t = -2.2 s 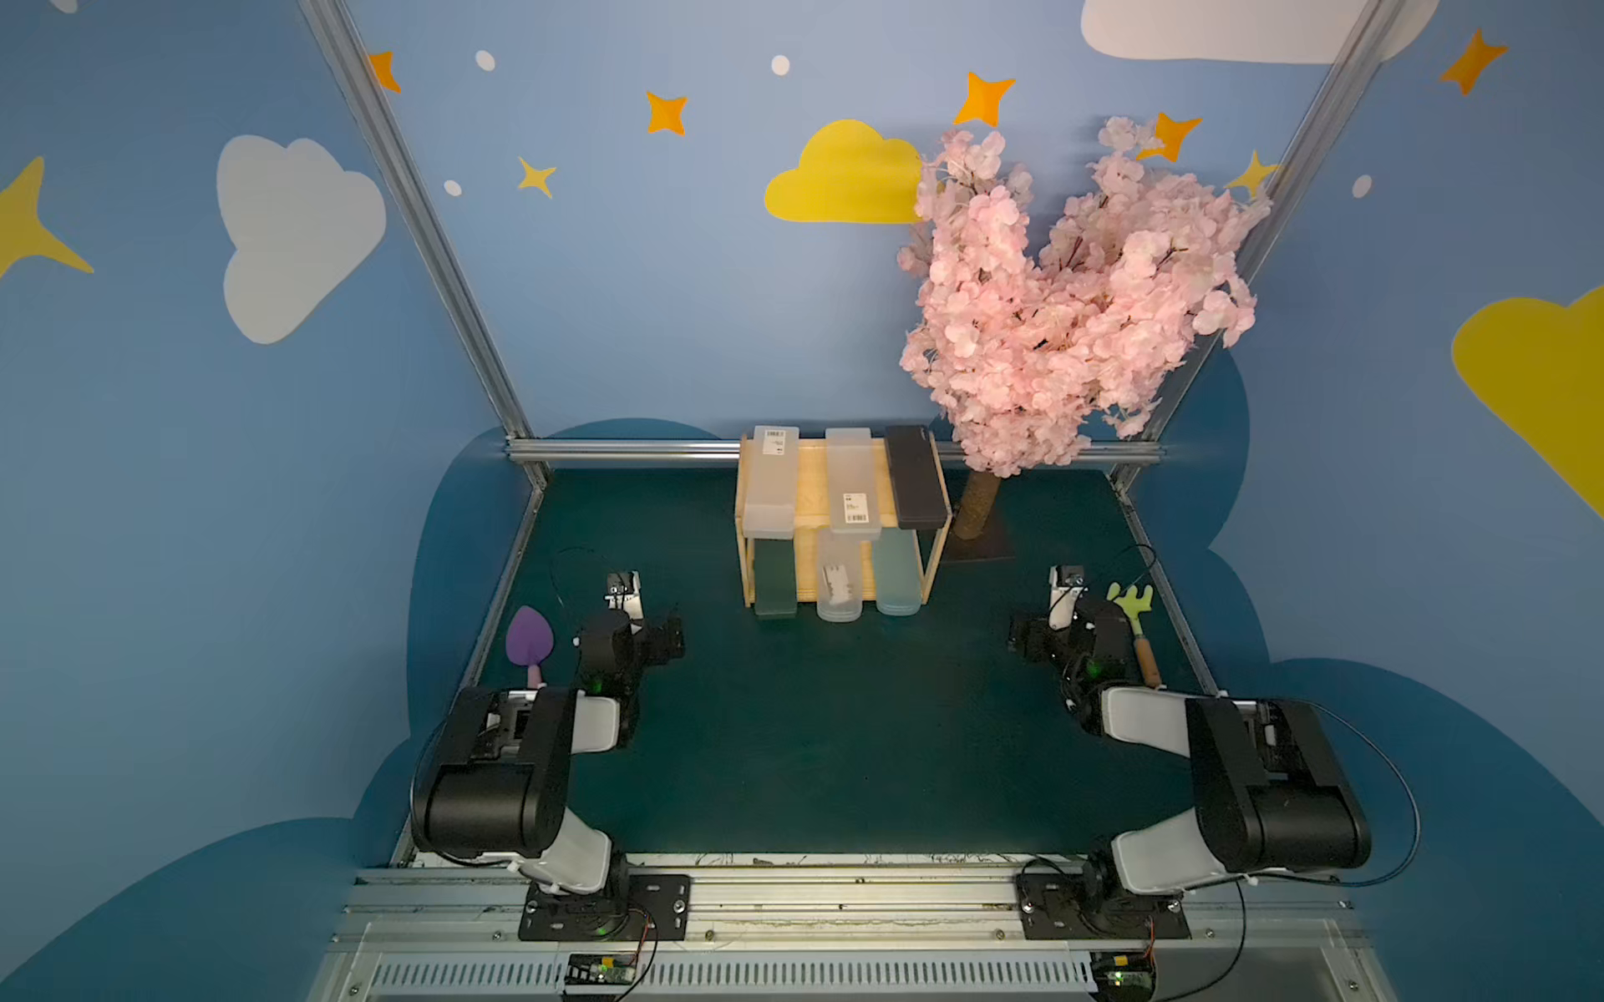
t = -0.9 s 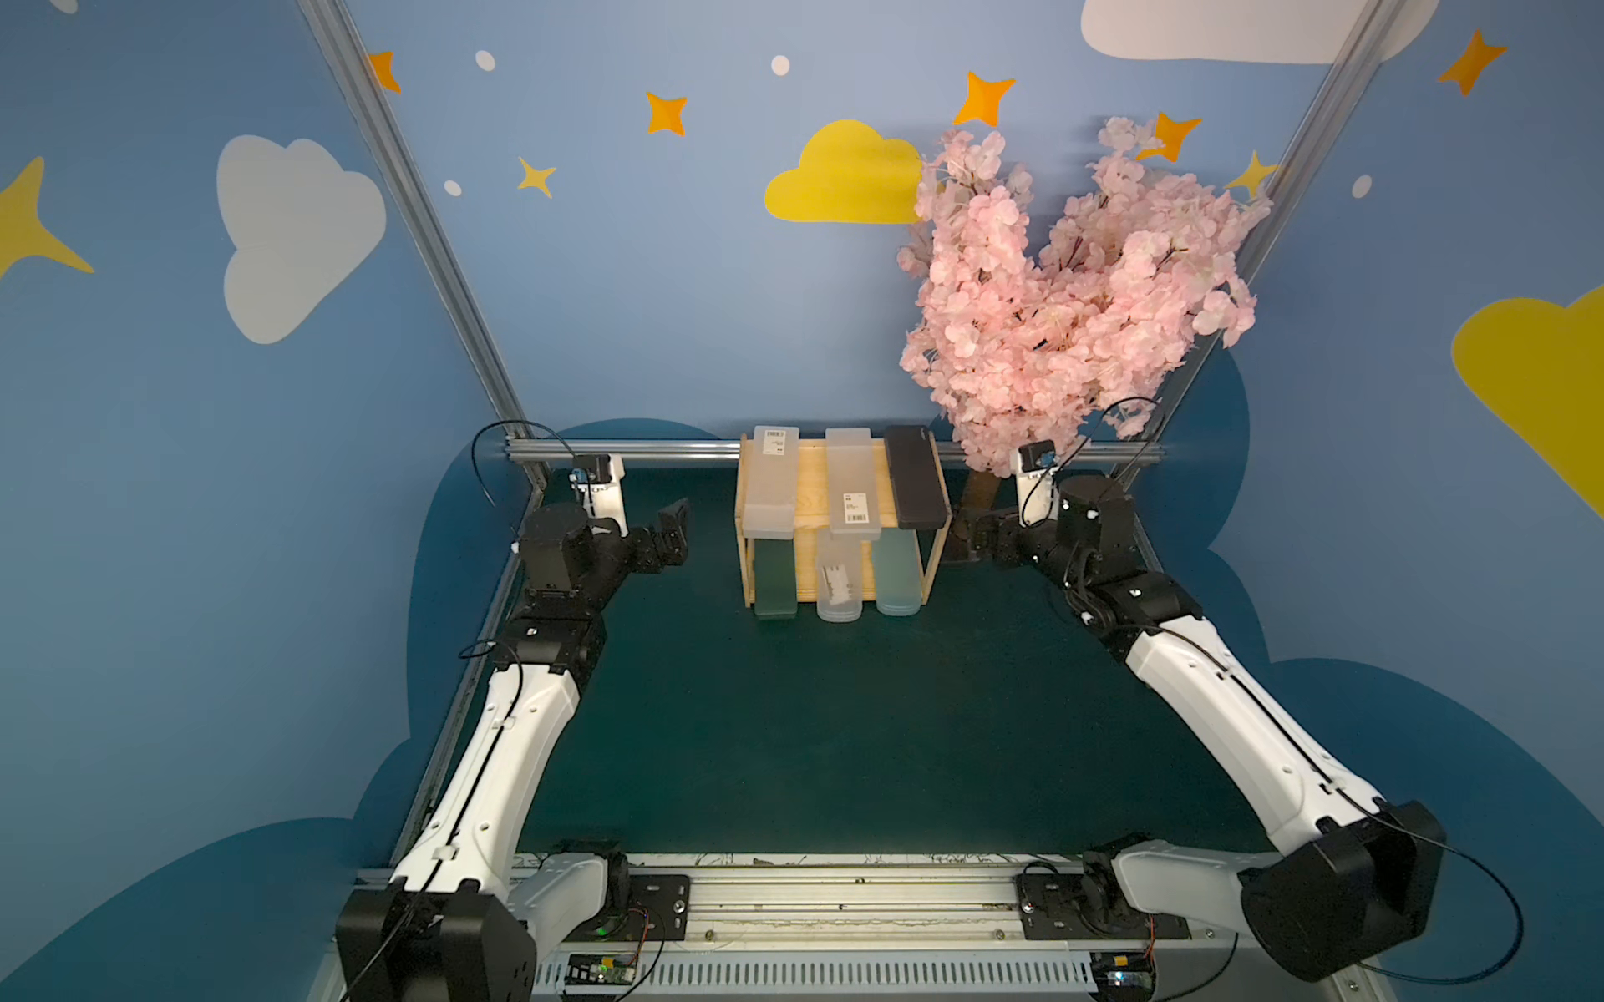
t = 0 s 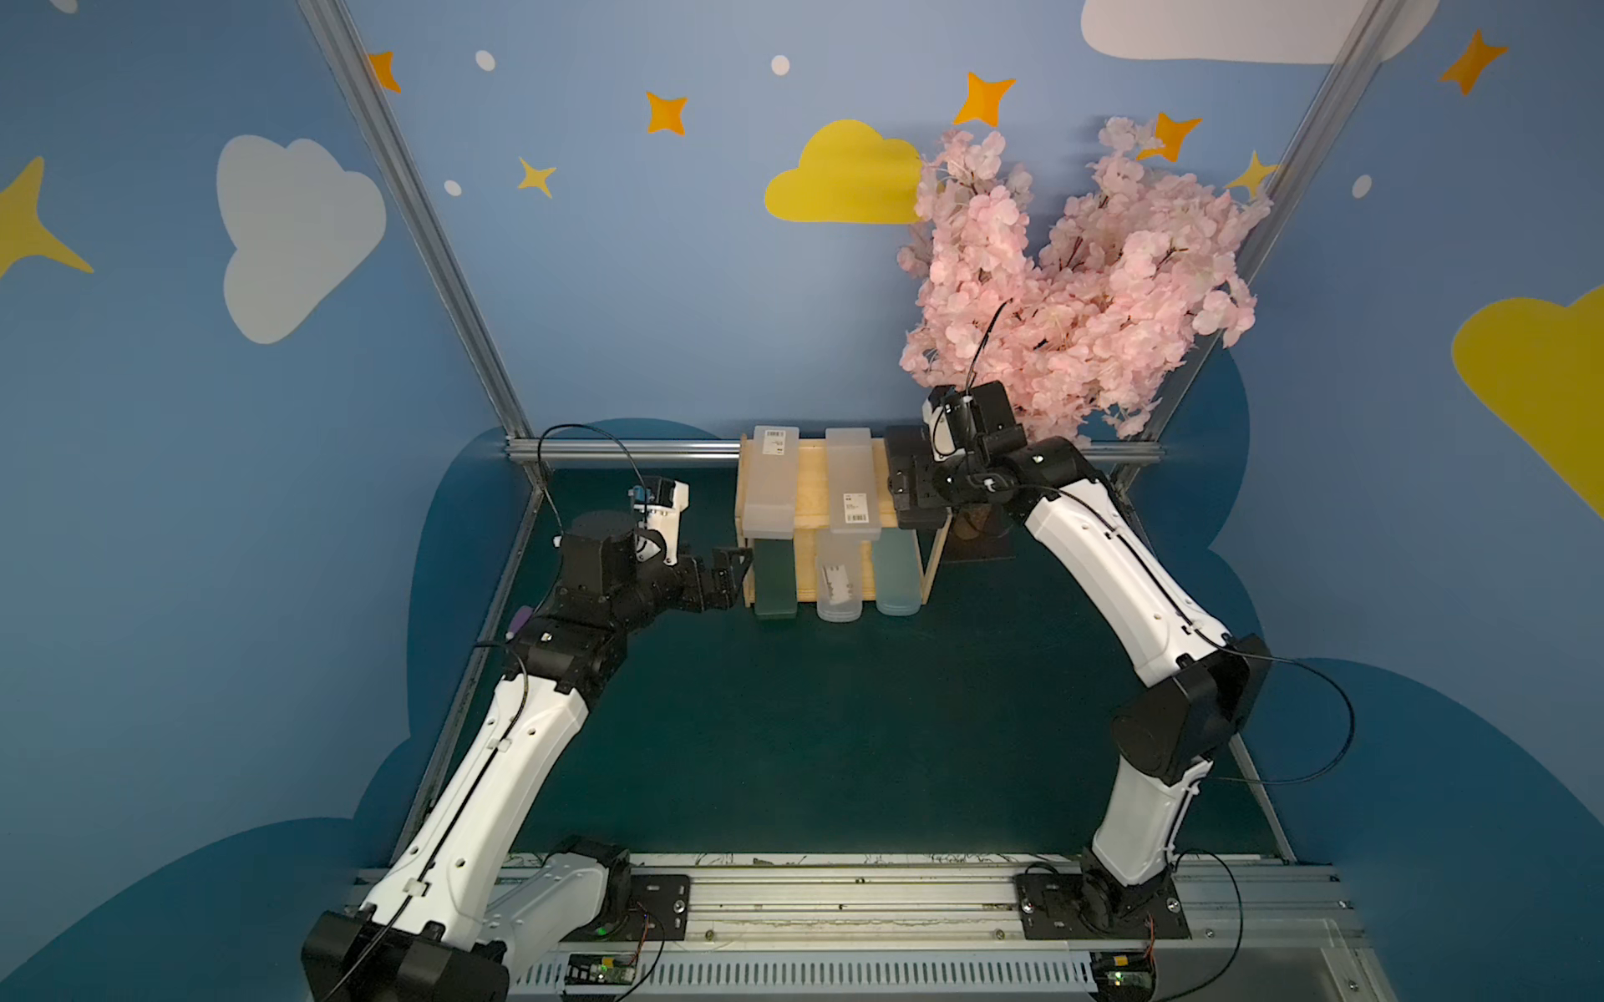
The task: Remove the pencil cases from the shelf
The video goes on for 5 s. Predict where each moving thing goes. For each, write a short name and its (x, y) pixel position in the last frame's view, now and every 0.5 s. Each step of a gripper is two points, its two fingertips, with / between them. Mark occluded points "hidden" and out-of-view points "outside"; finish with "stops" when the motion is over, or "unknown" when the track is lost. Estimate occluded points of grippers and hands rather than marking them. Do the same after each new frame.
black pencil case: (917, 476) (915, 476) (912, 476) (902, 476) (915, 487) (958, 565) (999, 658) (1004, 708) (1025, 724) stops
robot's right gripper: (890, 484)/(951, 479) (882, 500)/(942, 495) (879, 501)/(937, 496) (886, 506)/(934, 503) (896, 520)/(943, 515) (965, 583)/(1021, 576) (982, 708)/(1038, 706) (986, 738)/(1038, 743) (1002, 761)/(1054, 778) (995, 749)/(1057, 778) (1012, 688)/(1076, 714)

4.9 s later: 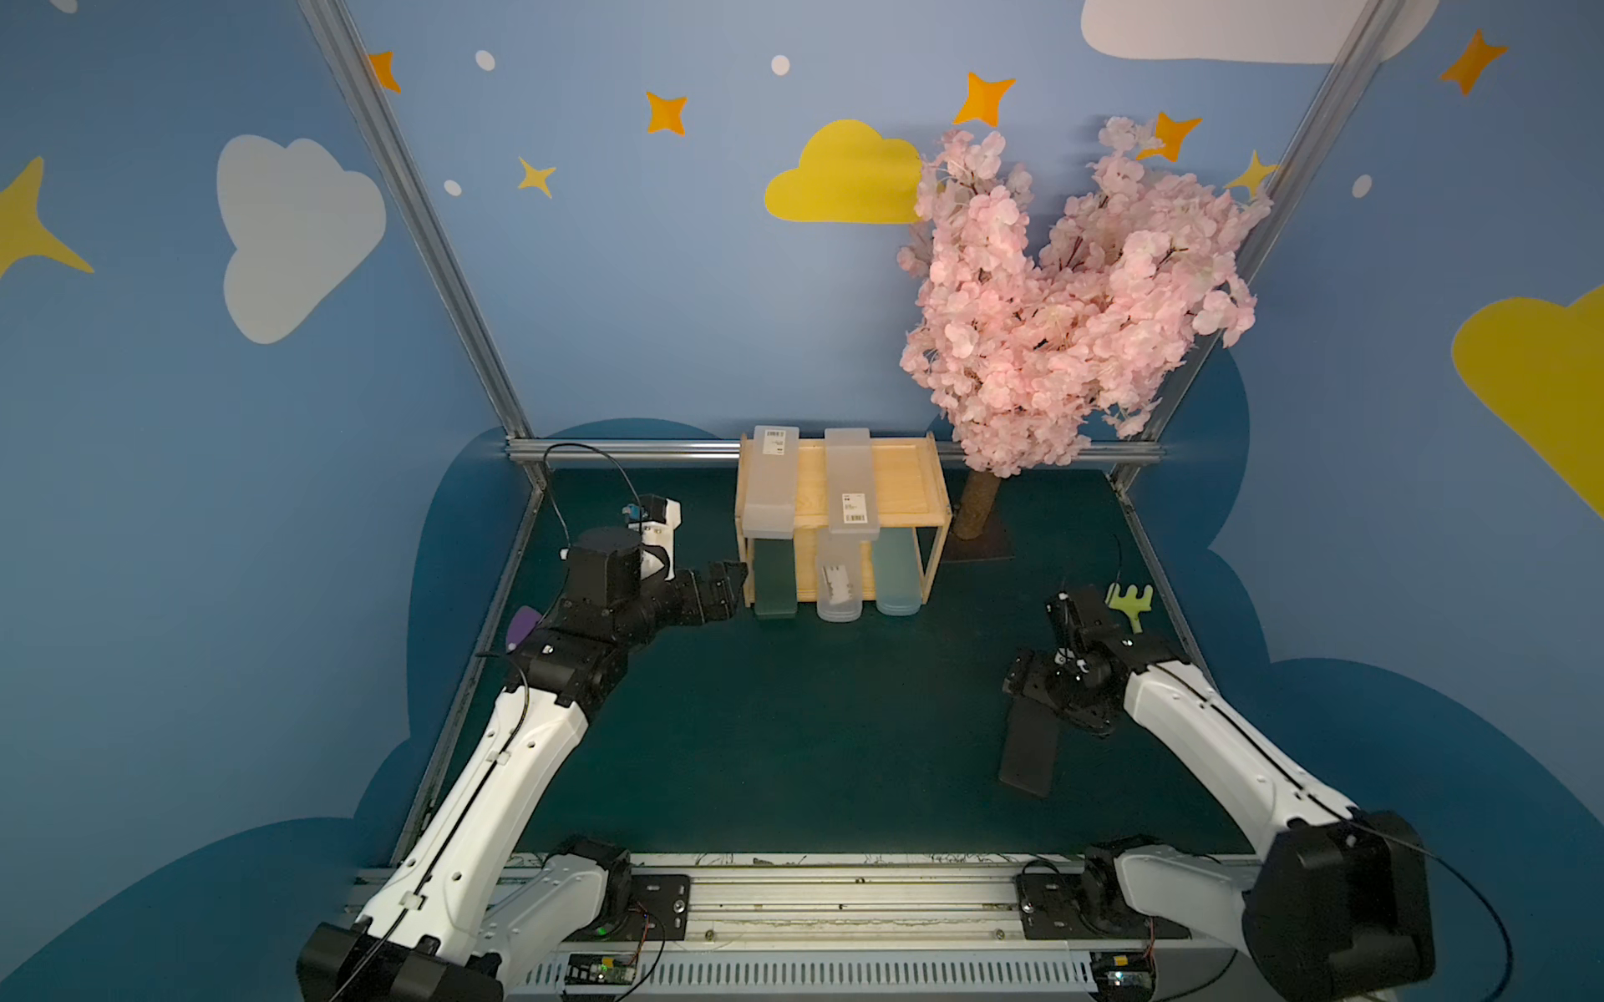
black pencil case: (1035, 731) (1035, 731) (1033, 726) (1023, 705) (1009, 681) stops
robot's left gripper: (687, 570)/(745, 569) (684, 570)/(744, 570) (683, 570)/(744, 572) (680, 573)/(741, 575) (676, 575)/(738, 577) (675, 574)/(737, 577) (672, 558)/(736, 560) (670, 539)/(737, 543) (668, 558)/(734, 564) stops
robot's right gripper: (1010, 686)/(1073, 715) (998, 691)/(1062, 711) (1001, 721)/(1063, 739) (995, 698)/(1042, 708) (981, 682)/(1026, 683) (967, 676)/(1024, 672) (915, 545)/(977, 534) (813, 480)/(875, 470) (820, 484)/(881, 476) stops

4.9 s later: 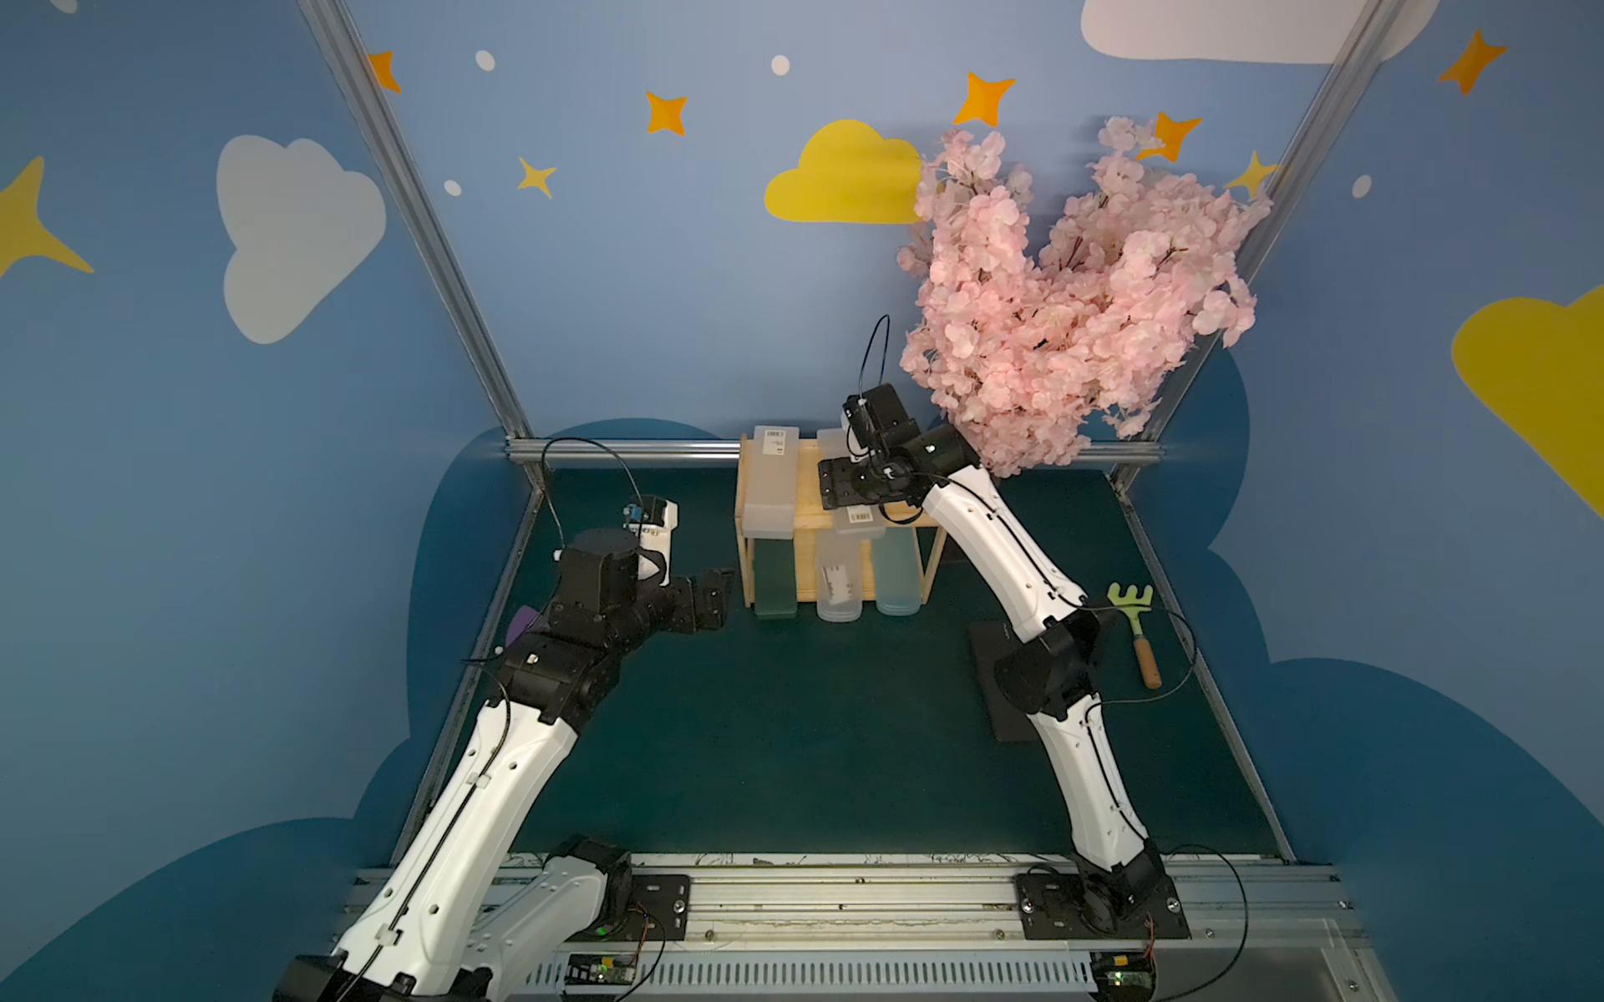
frosted rectangular pencil case: (850, 481) (860, 483) (900, 533) (953, 729) (969, 782) (962, 781) (949, 768) (944, 714) (941, 689) stops
robot's left gripper: (666, 568)/(733, 575) (665, 568)/(731, 575) (662, 569)/(729, 576) (662, 570)/(728, 574) (673, 575)/(737, 577) (686, 583)/(749, 584) (685, 582)/(748, 583) (683, 581)/(746, 583) (682, 581)/(746, 584) (681, 578)/(746, 580) (699, 470)/(768, 475)
robot's right gripper: (823, 488)/(872, 483) (830, 486)/(877, 482) (874, 522)/(930, 510) (949, 693)/(1007, 685) (941, 749)/(1007, 746) (920, 793)/(982, 787) (923, 780)/(970, 776) (924, 706)/(969, 706) (915, 693)/(965, 691) (907, 648)/(970, 643) (919, 552)/(985, 549)

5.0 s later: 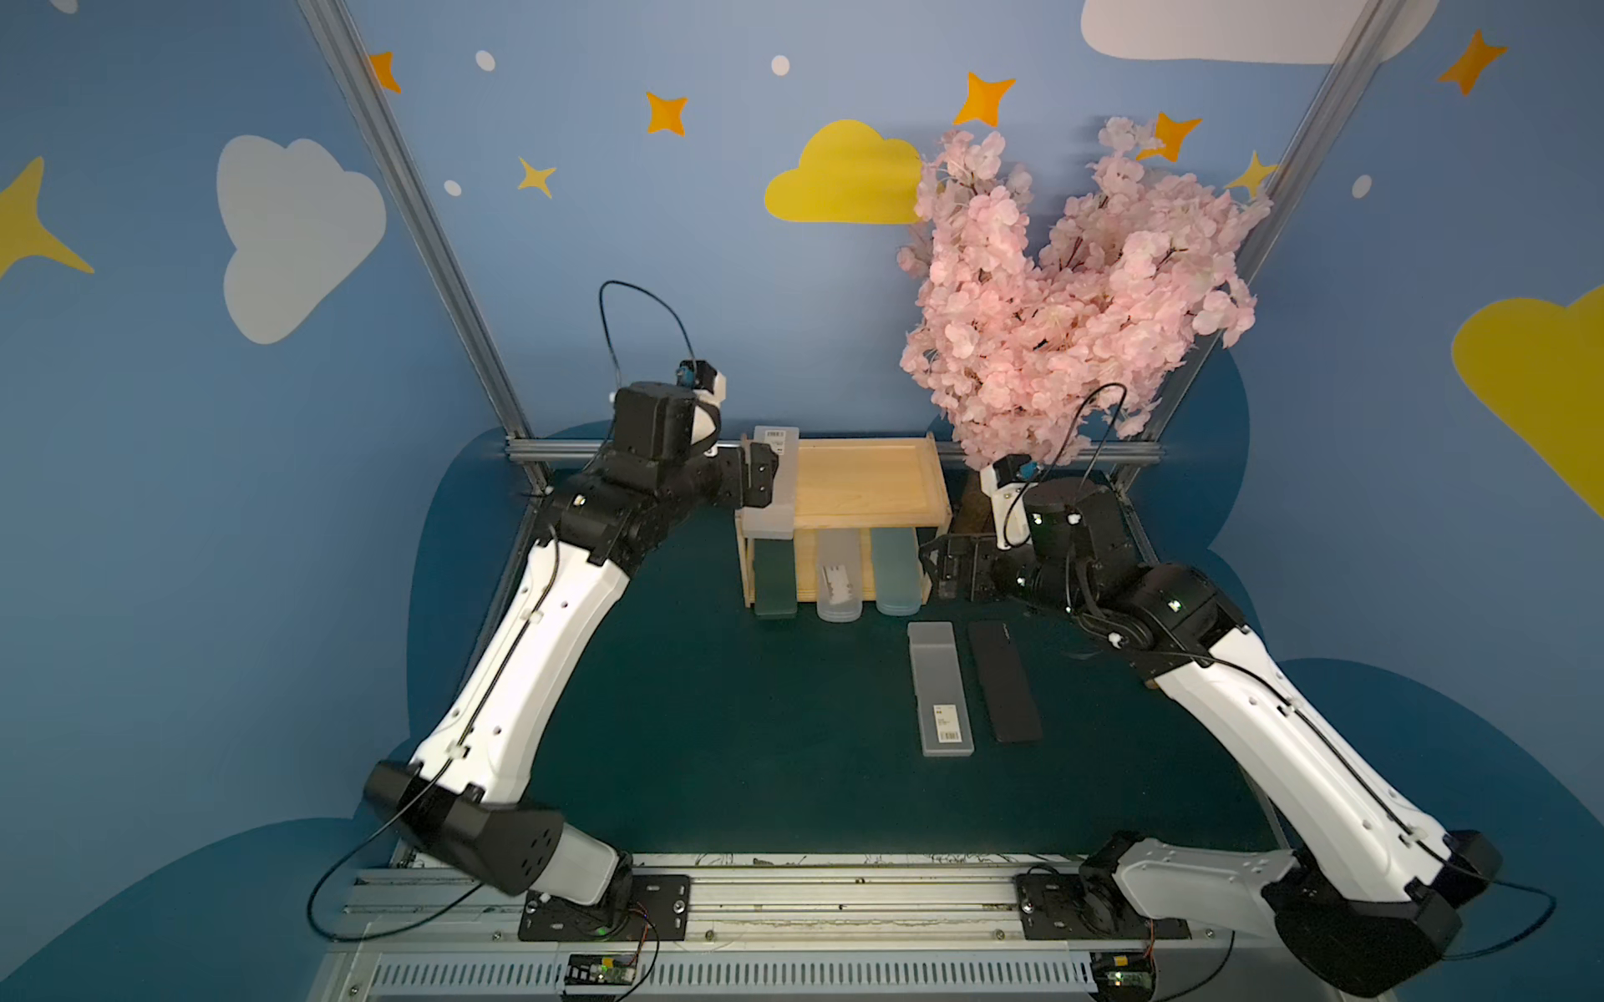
frosted rectangular pencil case: (772, 481) (772, 481) (772, 481) (772, 481) (772, 481) (776, 484) (791, 502) (810, 667) (860, 709) (895, 704) (893, 699)
robot's left gripper: (705, 456)/(775, 461) (753, 448)/(814, 462) (754, 455)/(815, 467) (752, 457)/(813, 467) (751, 469)/(810, 477) (758, 474)/(801, 476) (769, 488)/(815, 488) (782, 660)/(832, 664) (837, 701)/(883, 704) (874, 699)/(918, 701) (869, 693)/(912, 693)
robot's right gripper: (921, 552)/(987, 549) (935, 594)/(999, 592) (942, 597)/(1003, 599) (945, 596)/(1005, 599) (949, 601)/(1008, 606) (952, 604)/(1011, 609) (957, 604)/(1015, 609) (974, 612)/(1031, 615) (985, 639)/(1044, 643) (991, 653)/(1052, 658) (998, 655)/(1059, 661)

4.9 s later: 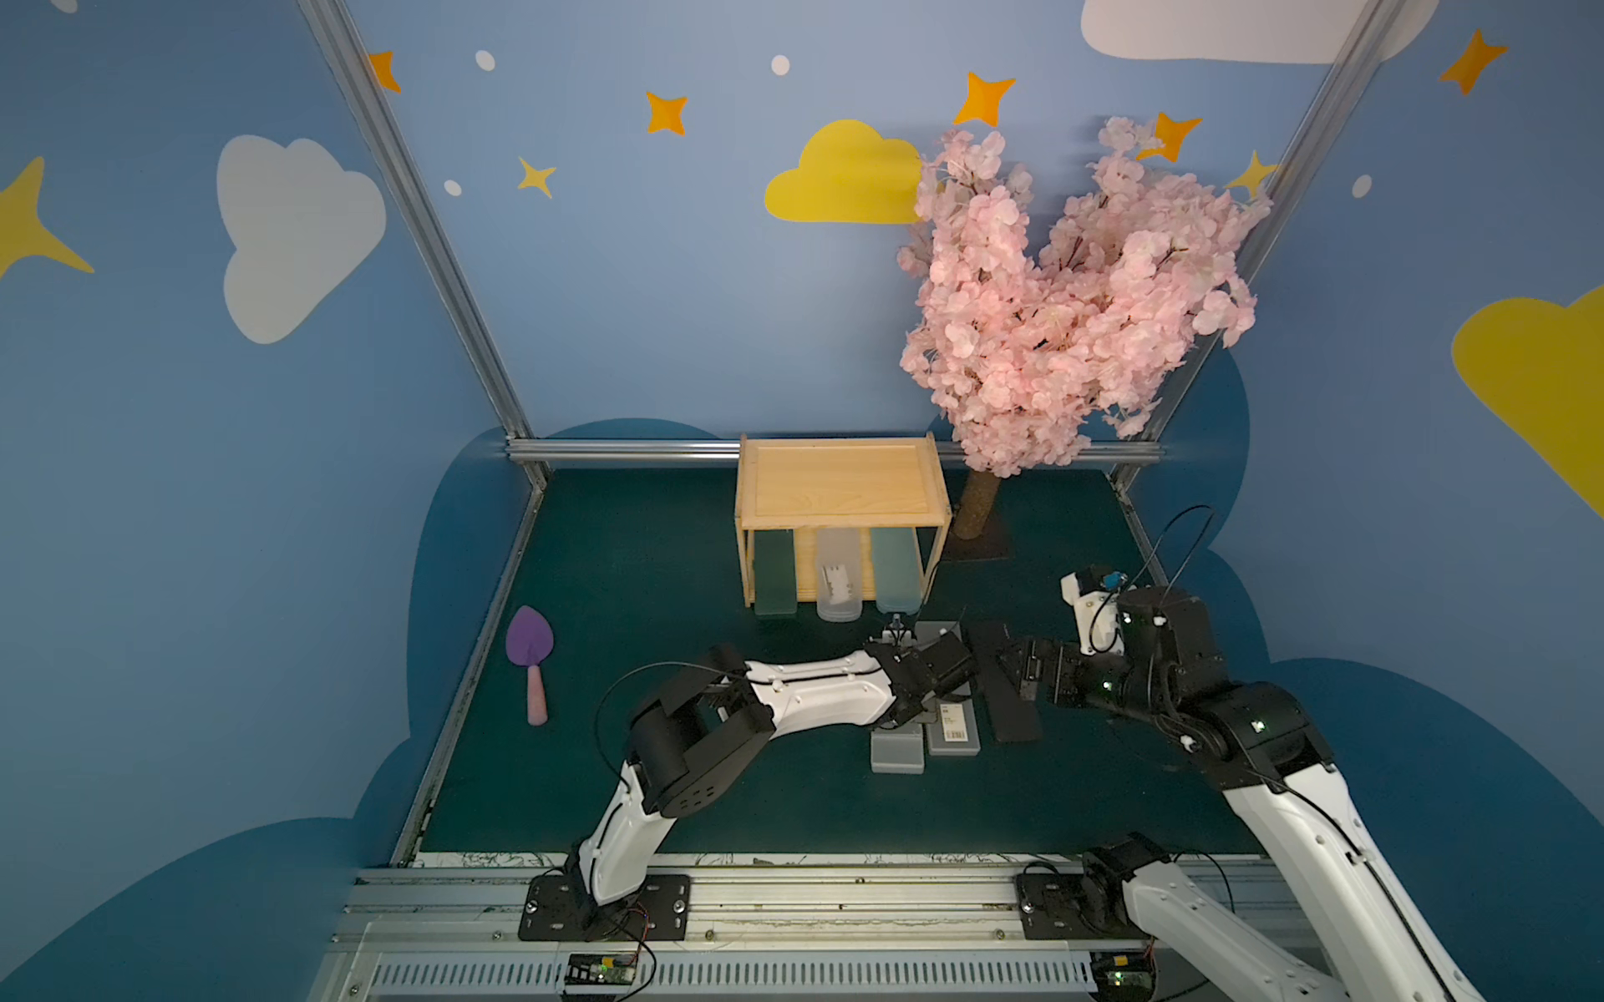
dark green pencil case: (774, 569) (774, 569) (774, 569) (774, 569) (774, 569) (774, 569) (772, 564) (772, 564) (772, 564) (772, 564) (768, 618)
robot's left gripper: (873, 695)/(916, 696) (866, 690)/(908, 689) (862, 689)/(920, 689) (836, 656)/(904, 661) (727, 627)/(788, 629) (742, 610)/(800, 609) (743, 603)/(799, 600) (744, 604)/(799, 601) (749, 603)/(795, 601) (752, 603)/(790, 602) (745, 656)/(787, 655)
robot's right gripper: (997, 655)/(1058, 660) (999, 654)/(1060, 660) (999, 653)/(1060, 660) (992, 652)/(1052, 660) (978, 638)/(1036, 649) (968, 630)/(1026, 640) stops

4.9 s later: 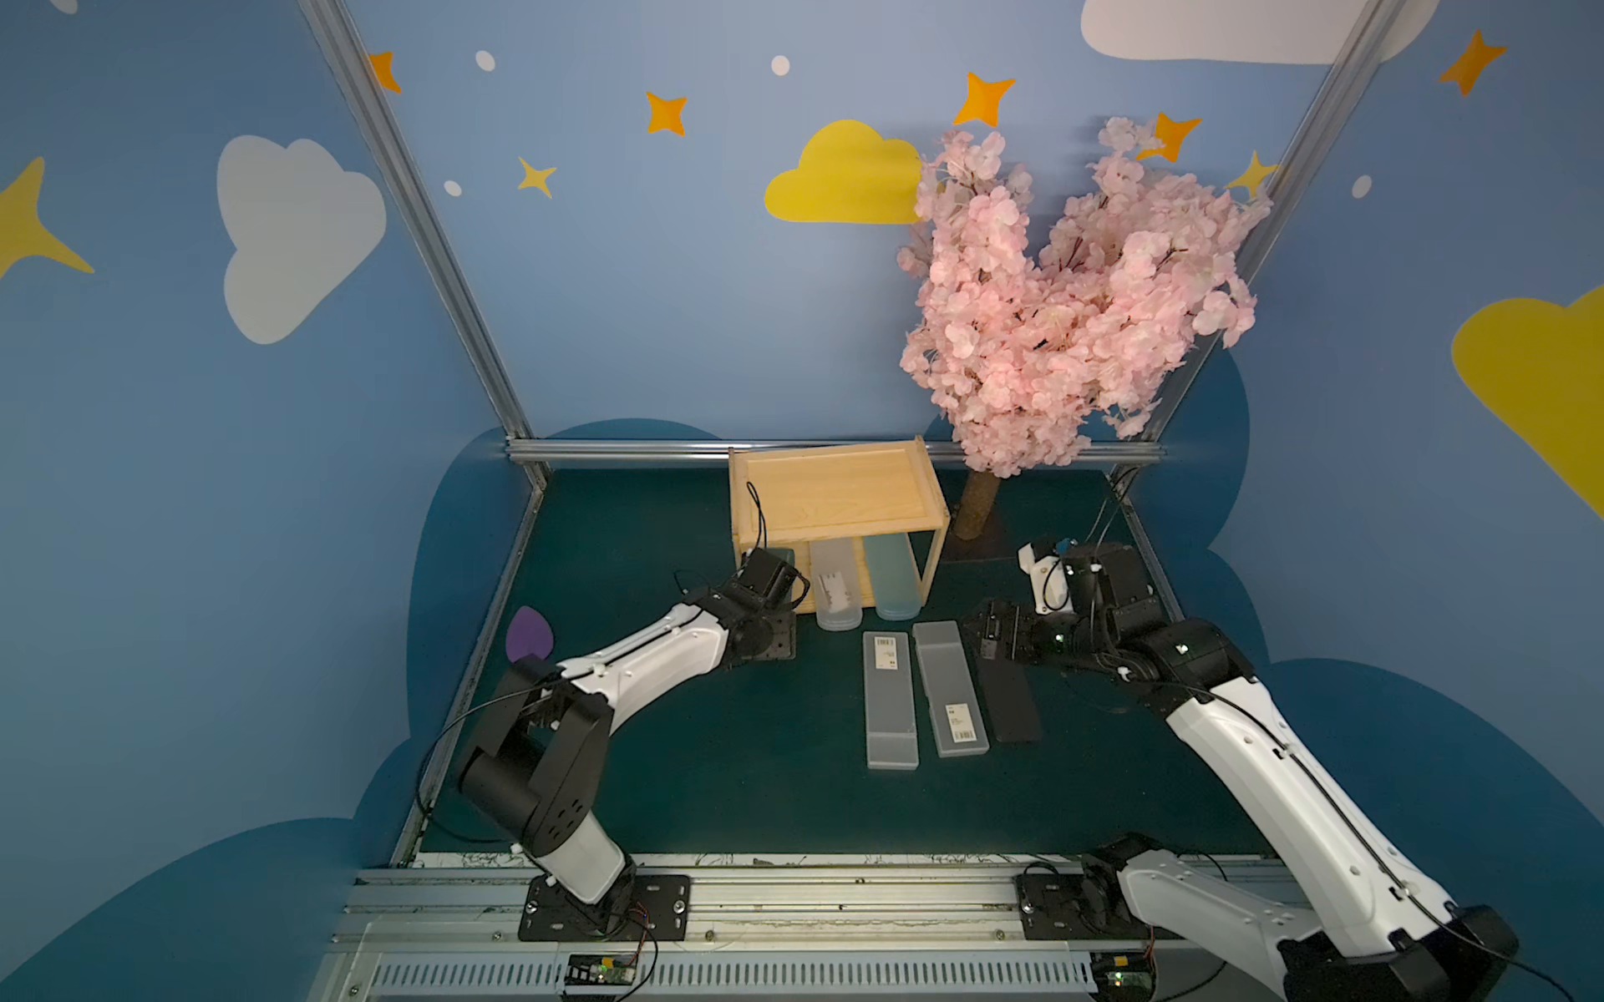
dark green pencil case: (769, 601) (764, 684) (775, 712) (779, 724) (779, 724) (779, 724) (787, 721) (801, 716) (814, 711) (825, 711) (832, 711)
robot's left gripper: (746, 639)/(787, 638) (729, 713)/(776, 712) (745, 772)/(796, 771) (749, 754)/(815, 753) (730, 709)/(795, 707) (746, 714)/(809, 715) (752, 725)/(807, 725) (759, 725)/(804, 726) (798, 714)/(843, 717) (809, 712)/(856, 715) (801, 702)/(864, 707)
robot's right gripper: (960, 625)/(1018, 635) (958, 629)/(1015, 636) (942, 638)/(999, 641) (937, 632)/(995, 635) (927, 628)/(984, 632) (927, 628)/(984, 631) (935, 635)/(992, 639) stops

